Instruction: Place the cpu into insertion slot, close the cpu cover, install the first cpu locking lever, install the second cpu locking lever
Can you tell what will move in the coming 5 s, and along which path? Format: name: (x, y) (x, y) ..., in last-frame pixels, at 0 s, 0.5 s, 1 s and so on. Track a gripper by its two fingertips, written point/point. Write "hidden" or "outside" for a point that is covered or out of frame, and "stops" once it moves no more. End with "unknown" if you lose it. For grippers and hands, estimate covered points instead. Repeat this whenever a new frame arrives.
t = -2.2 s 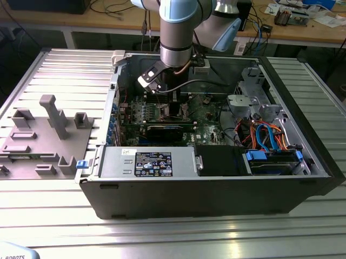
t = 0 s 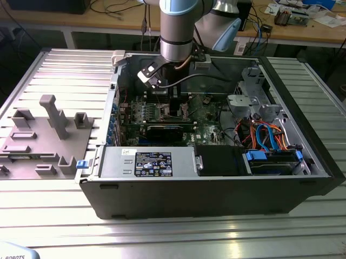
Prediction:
gripper: (173, 115)/(173, 104) (173, 115)/(173, 103) (173, 114)/(173, 103) (173, 114)/(173, 102) (173, 113)/(173, 101) (173, 111)/(173, 103) (174, 109)/(173, 106) (173, 107)/(173, 107) (173, 108)/(173, 108) (174, 105)/(174, 105) (174, 102)/(174, 102)

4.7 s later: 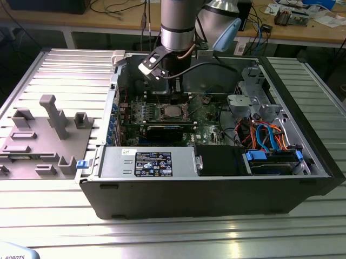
gripper: (174, 104)/(174, 104) (174, 101)/(174, 101) (174, 99)/(174, 99) (175, 97)/(174, 96) (175, 96)/(175, 95) (175, 93)/(175, 93) (175, 92)/(175, 92) (177, 93)/(177, 93) (178, 93)/(177, 93) stops

